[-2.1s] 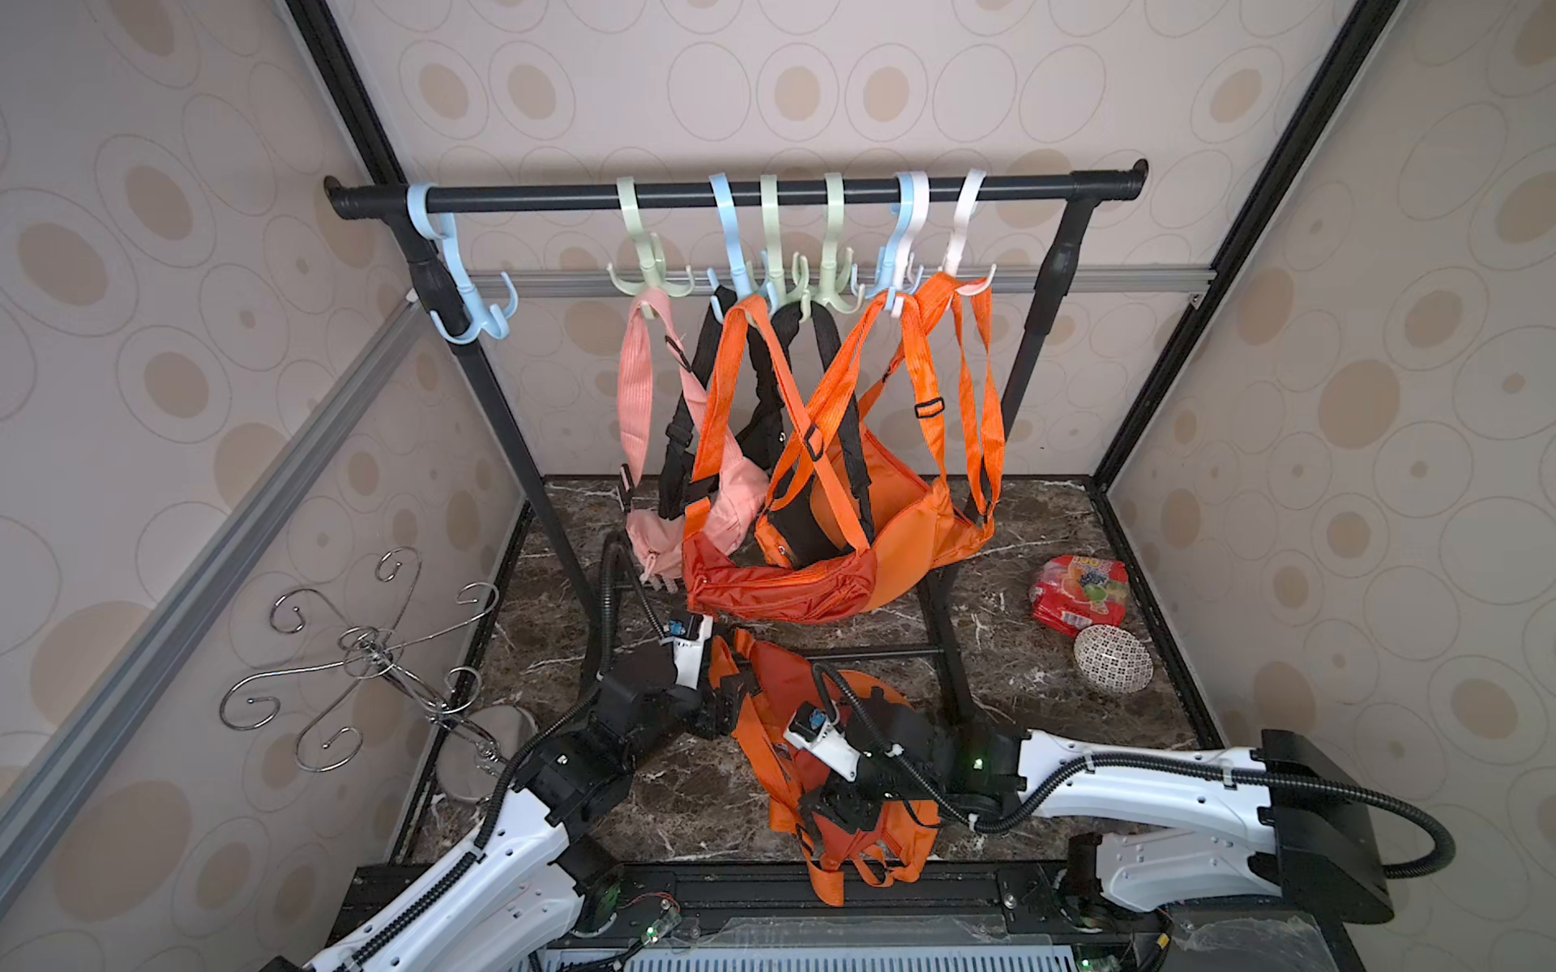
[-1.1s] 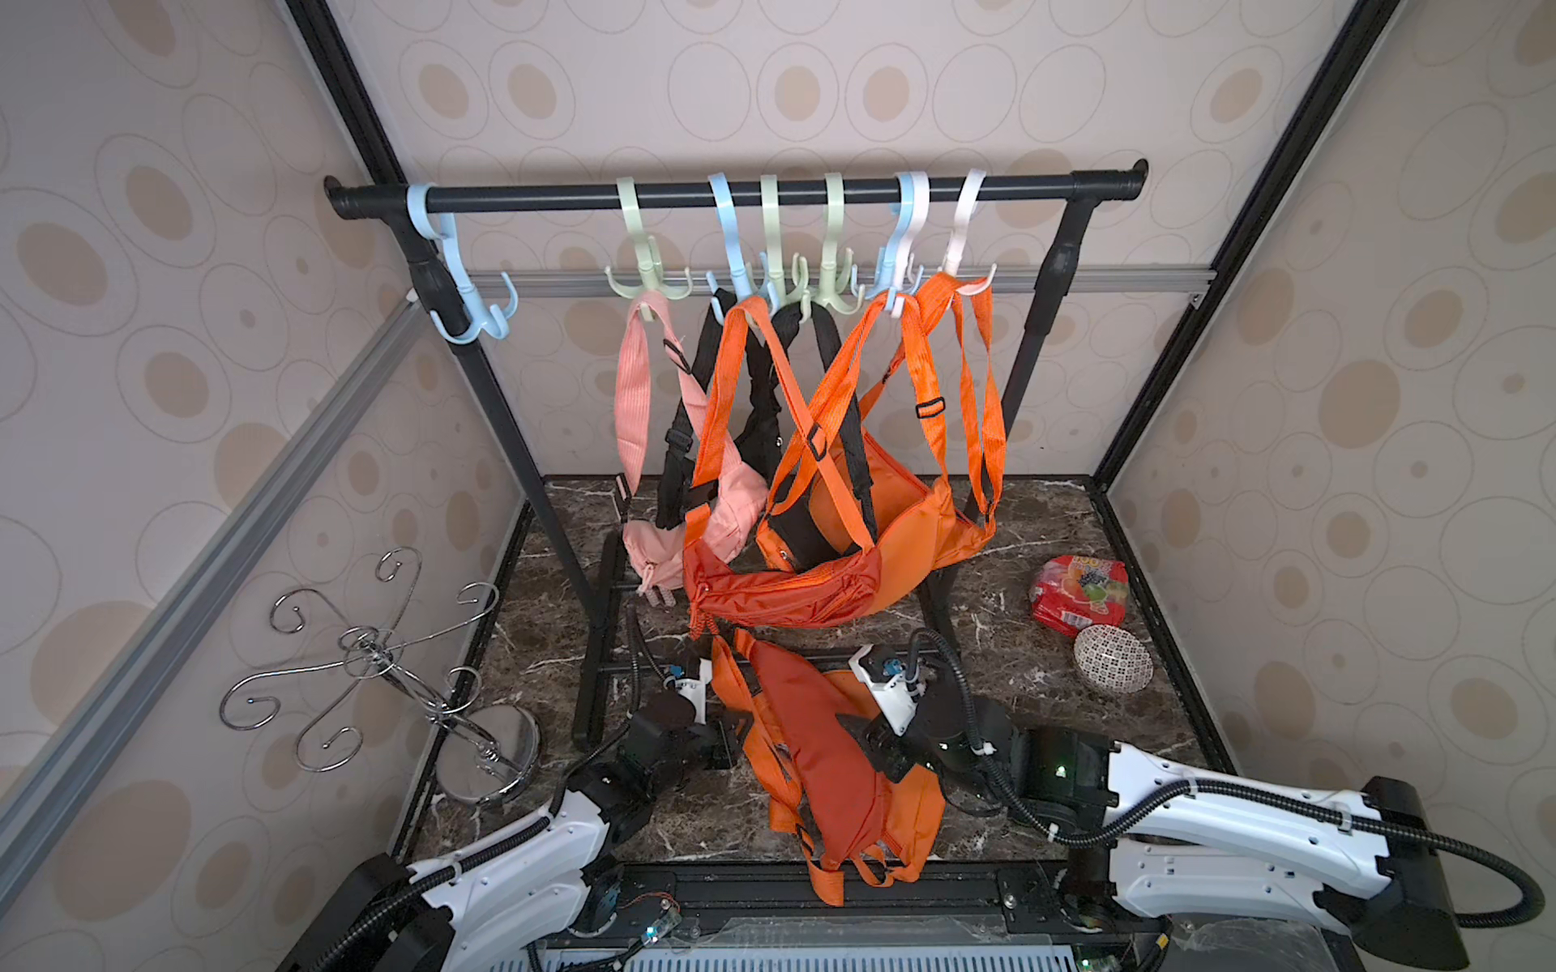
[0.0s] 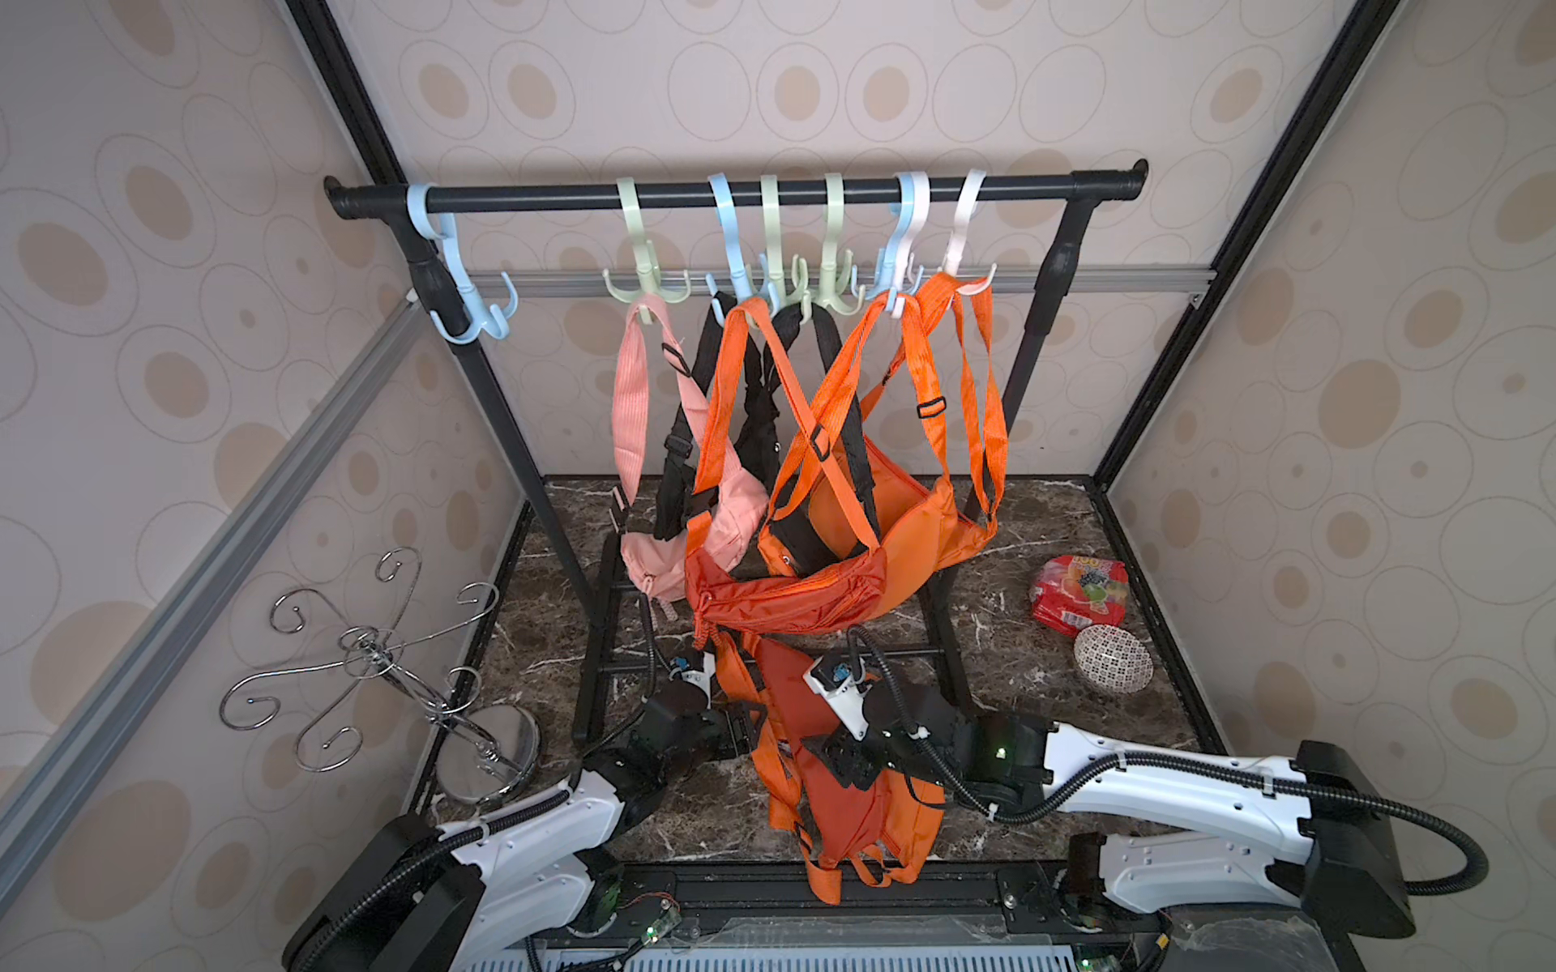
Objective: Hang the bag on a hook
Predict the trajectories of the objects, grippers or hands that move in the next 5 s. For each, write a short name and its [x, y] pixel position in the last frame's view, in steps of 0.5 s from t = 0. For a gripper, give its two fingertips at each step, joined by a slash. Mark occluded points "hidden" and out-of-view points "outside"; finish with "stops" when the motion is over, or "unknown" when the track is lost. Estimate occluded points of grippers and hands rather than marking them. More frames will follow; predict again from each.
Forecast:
dark orange waist bag: [805, 746] [810, 746] [811, 746] [811, 746] [810, 743] [809, 741] [809, 733] [819, 693] [887, 688] [900, 663] [904, 695]
left gripper: [756, 739]/[761, 710] [780, 739]/[780, 714] [789, 744]/[787, 721] [777, 741]/[776, 723] [756, 712]/[756, 698] [759, 697]/[759, 683] [764, 691]/[762, 676] [788, 659]/[790, 644] [921, 688]/[914, 678] [914, 663]/[907, 654] [885, 636]/[877, 626]
right gripper: [805, 746]/[822, 724] [807, 744]/[827, 722] [812, 739]/[832, 718] [814, 735]/[834, 717] [813, 736]/[832, 719] [802, 756]/[815, 739] [803, 792]/[809, 776] [848, 663]/[856, 654] [887, 620]/[892, 610] [921, 595]/[926, 586] [947, 616]/[951, 604]

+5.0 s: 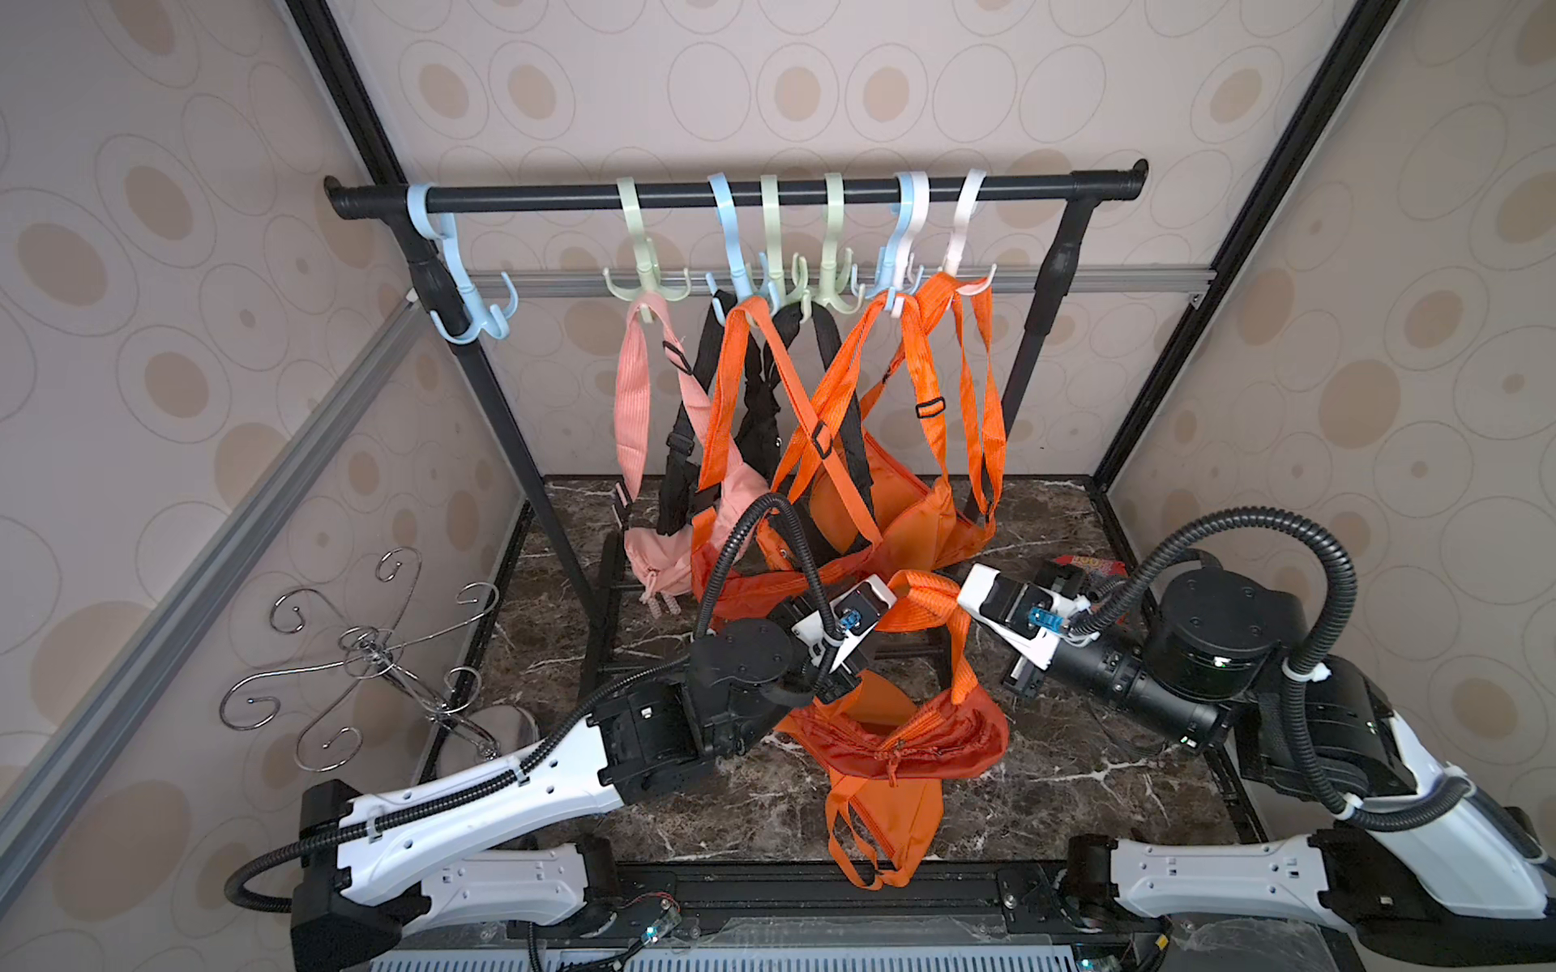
dark orange waist bag: [905, 697] [868, 656] [788, 644] [686, 595] [688, 549] [593, 530] [571, 481] [563, 481] [570, 480] stops
left gripper: [883, 634]/[875, 625] [829, 634]/[822, 625] [754, 547]/[746, 535] [654, 459]/[647, 447] [698, 372]/[688, 362] [549, 301]/[537, 292] [523, 275]/[511, 267] [542, 285]/[530, 280] [572, 321]/[544, 315] [618, 364]/[554, 355] [583, 437]/[452, 433]
right gripper: [948, 617]/[953, 605] [931, 588]/[938, 578] [878, 615]/[885, 603] [880, 671]/[900, 637] [900, 668]/[919, 629] [861, 663]/[885, 629] [841, 663]/[868, 634] [835, 668]/[861, 636] [824, 666]/[851, 635] [812, 663]/[839, 632] [805, 676]/[832, 642]

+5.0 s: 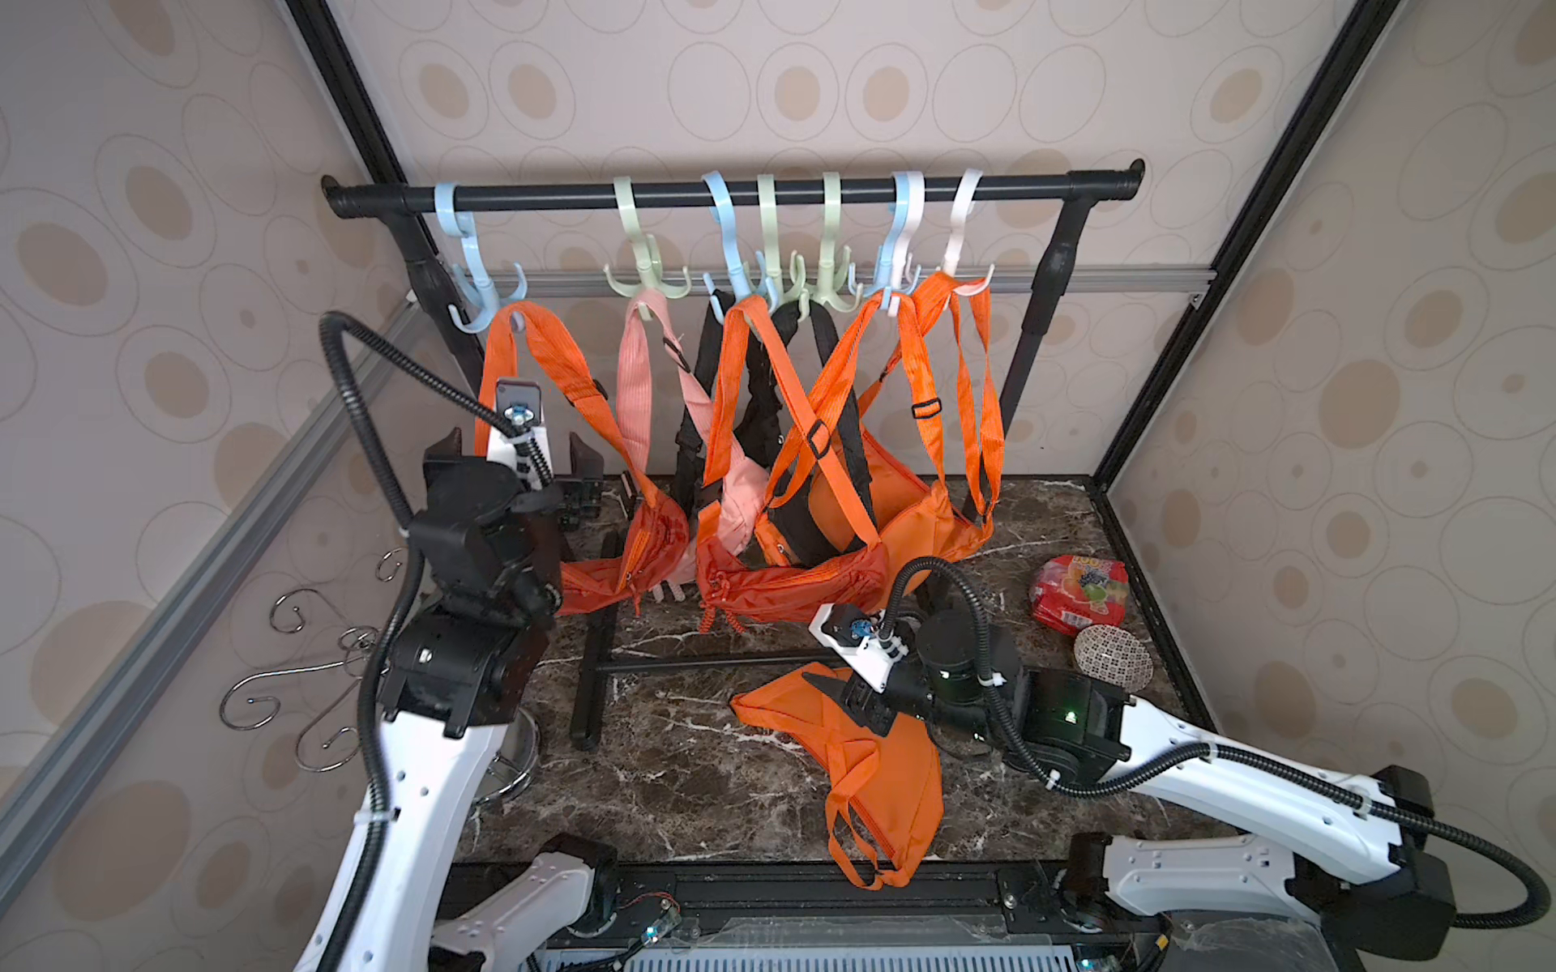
left gripper: [583, 437]/[452, 433] [695, 666]/[720, 598] [759, 743]/[796, 684] [745, 740]/[780, 673] [732, 736]/[759, 671] [730, 736]/[752, 667] [727, 736]/[751, 662] [722, 736]/[750, 655] stops
right gripper: [805, 676]/[832, 642] [824, 770]/[834, 739] [825, 828]/[828, 806] [800, 832]/[803, 812] [793, 833]/[795, 814] [799, 811]/[797, 792] [800, 807]/[795, 787] [802, 802]/[798, 785] [807, 778]/[806, 762] [817, 792]/[819, 770] [819, 795]/[818, 774]

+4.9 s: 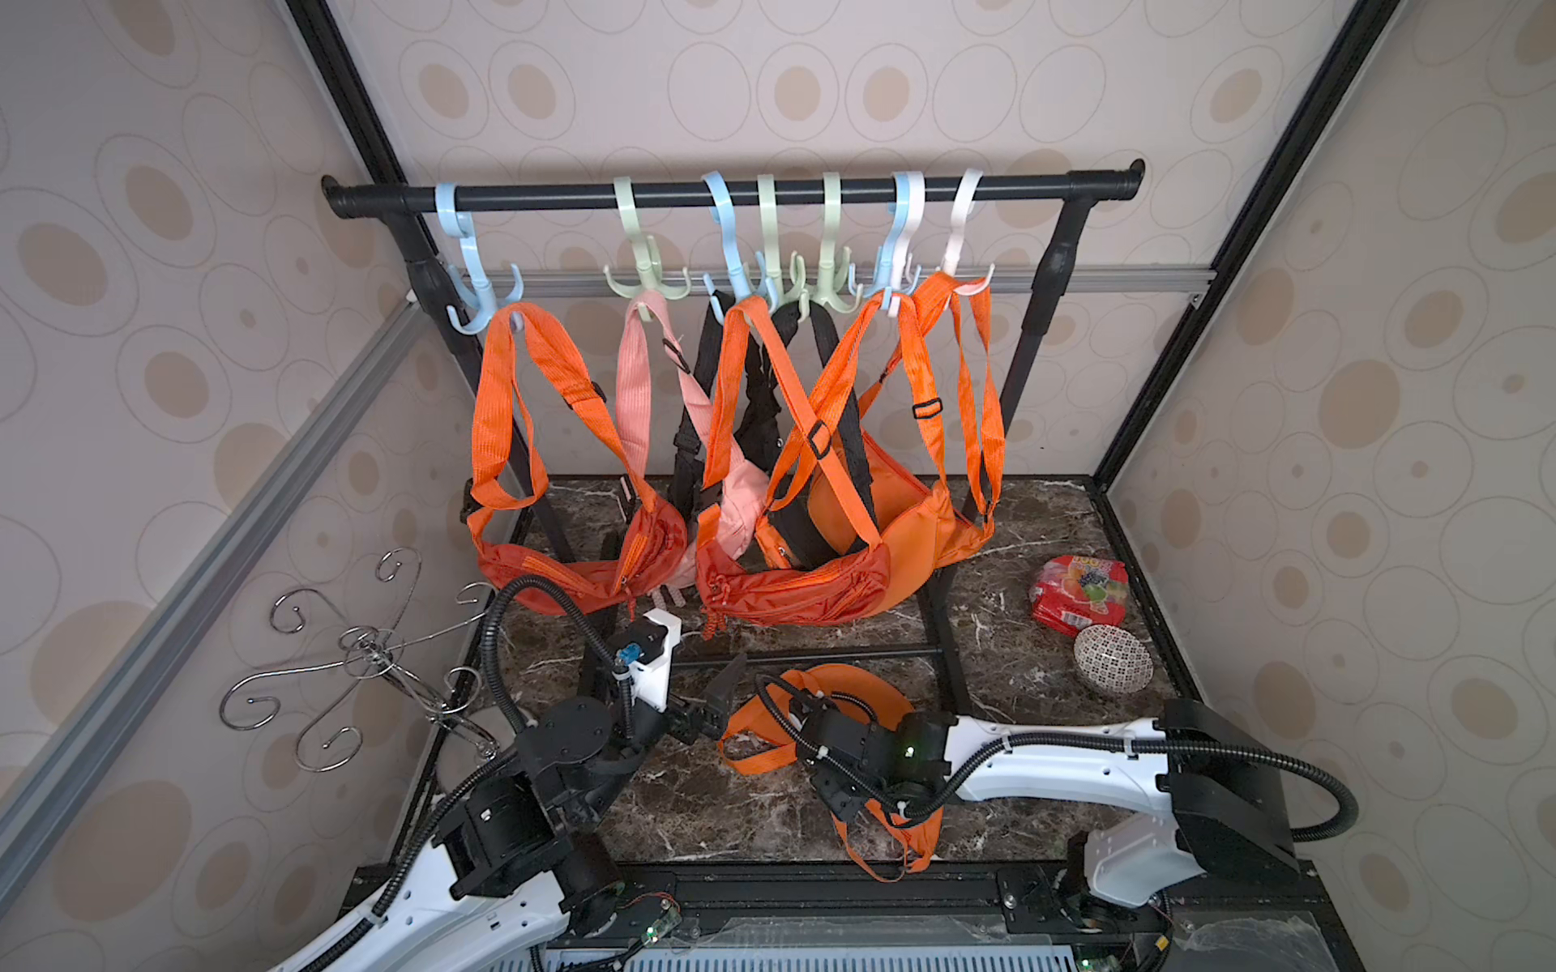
bright orange crescent bag: [851, 756] [851, 756] [851, 756] [851, 754] [851, 753] [851, 755] [851, 754] [853, 744] [905, 651] [868, 605] [860, 530]
right gripper: [817, 799]/[817, 778] [827, 775]/[824, 761] [827, 779]/[825, 764] [834, 762]/[835, 748] [838, 750]/[840, 736] [831, 777]/[829, 763] [829, 779]/[829, 766] [843, 746]/[847, 734] [941, 566]/[948, 556] [855, 450]/[865, 440] [852, 346]/[862, 338]

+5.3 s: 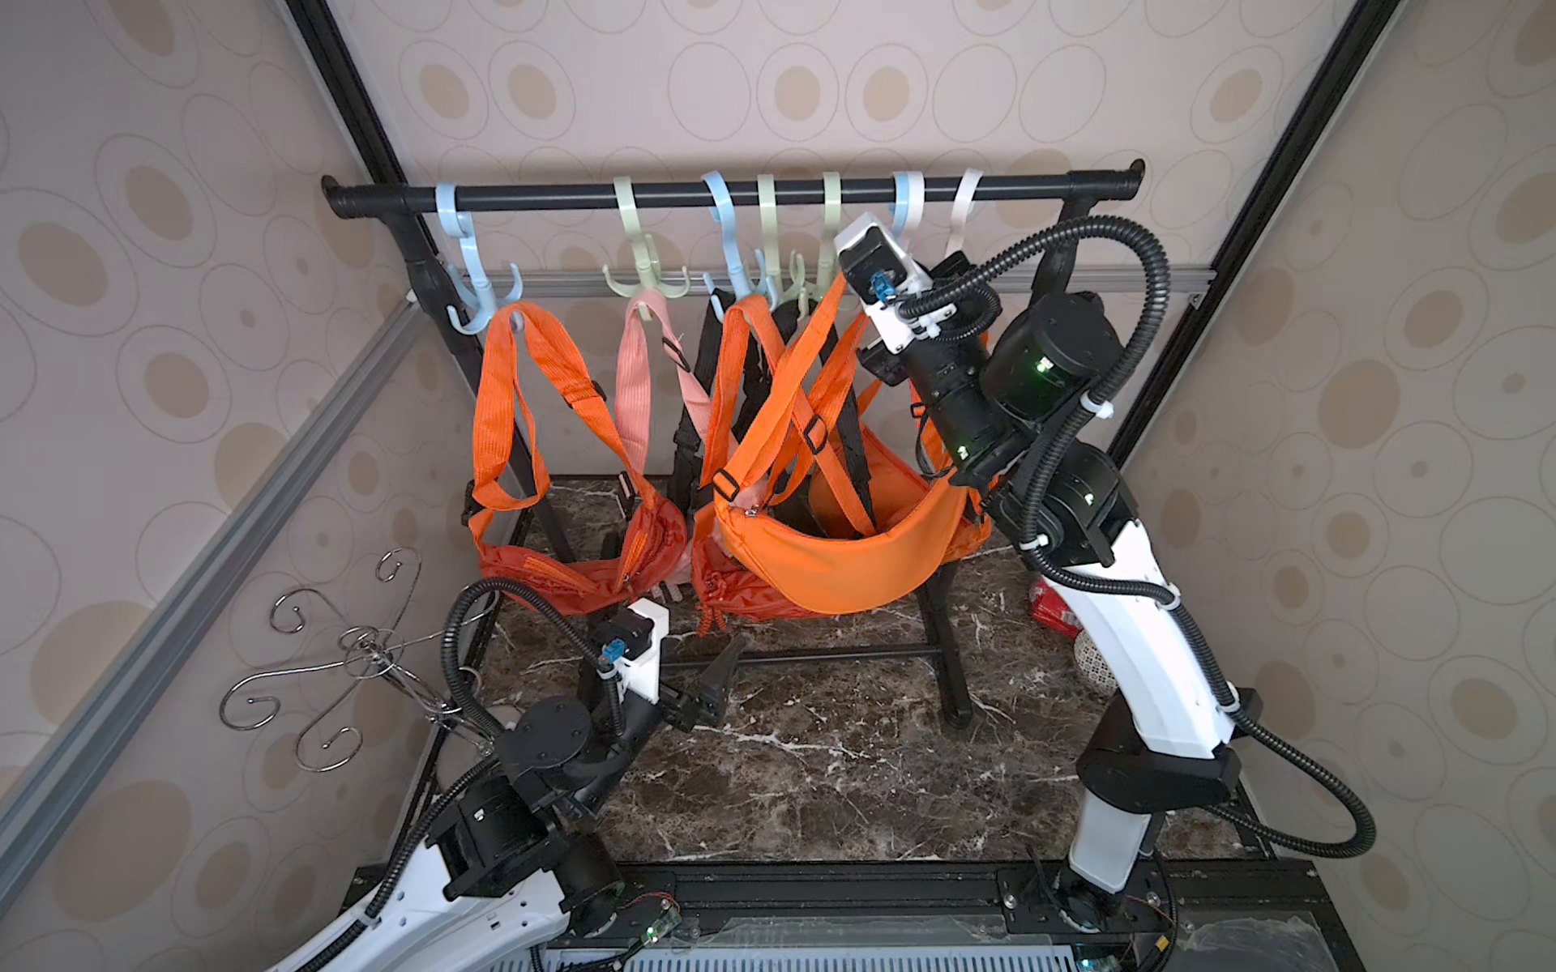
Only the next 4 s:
left gripper: [717, 719]/[742, 634] [717, 719]/[742, 633] [717, 719]/[742, 632] [694, 707]/[694, 638] [656, 686]/[614, 648] [618, 665]/[534, 659] [619, 647]/[521, 658] [648, 642]/[552, 636] [656, 620]/[564, 617]
right gripper: [851, 284]/[861, 277] [858, 329]/[873, 304] [865, 373]/[885, 332] [900, 453]/[939, 413] [954, 555]/[1022, 531] [1008, 657]/[1104, 650] [1006, 648]/[1105, 651] [991, 631]/[1081, 622] [985, 622]/[1070, 607]

